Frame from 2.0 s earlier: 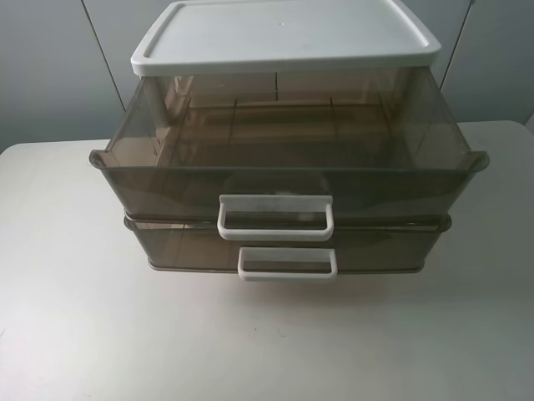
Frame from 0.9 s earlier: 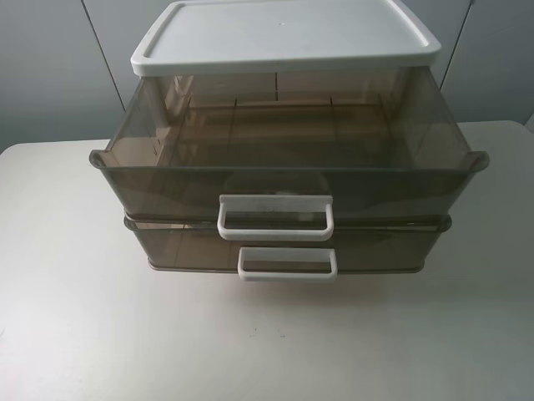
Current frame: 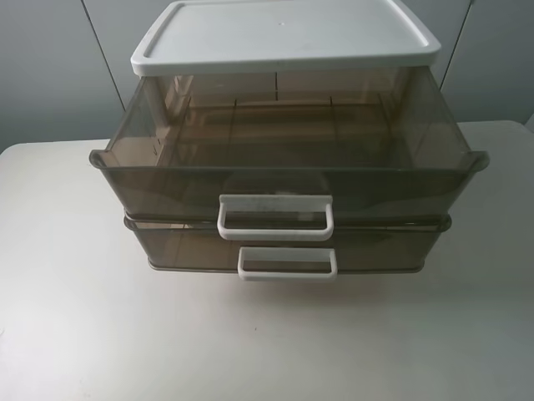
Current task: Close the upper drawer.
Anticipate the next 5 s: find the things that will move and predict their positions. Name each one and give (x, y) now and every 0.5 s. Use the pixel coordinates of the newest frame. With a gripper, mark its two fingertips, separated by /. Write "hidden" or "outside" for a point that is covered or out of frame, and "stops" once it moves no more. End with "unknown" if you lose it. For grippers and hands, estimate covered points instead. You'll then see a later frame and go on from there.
translucent brown drawer with white handle: (286, 145) (286, 145) (286, 145) (286, 145) (286, 145) (287, 144) (288, 141) (288, 123) (285, 115) (285, 106) (285, 102)
black robot gripper: outside outside outside outside (265, 354)/(315, 383) (278, 326)/(321, 349) (282, 319)/(324, 341) (274, 286)/(307, 303) (270, 260)/(304, 272) (279, 227)/(312, 236) (280, 205)/(311, 213)

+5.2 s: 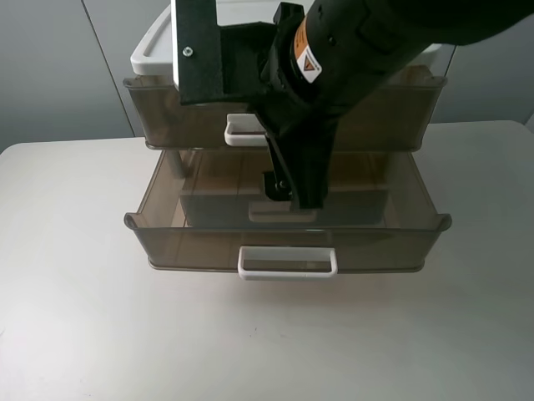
black robot gripper: (278, 197)/(310, 206) (274, 189)/(303, 198) (268, 186)/(296, 195) (269, 192)/(297, 202) (270, 198)/(297, 209) (263, 194)/(288, 207) (252, 188)/(276, 201) (262, 186)/(303, 197) (296, 190)/(367, 199) outside outside

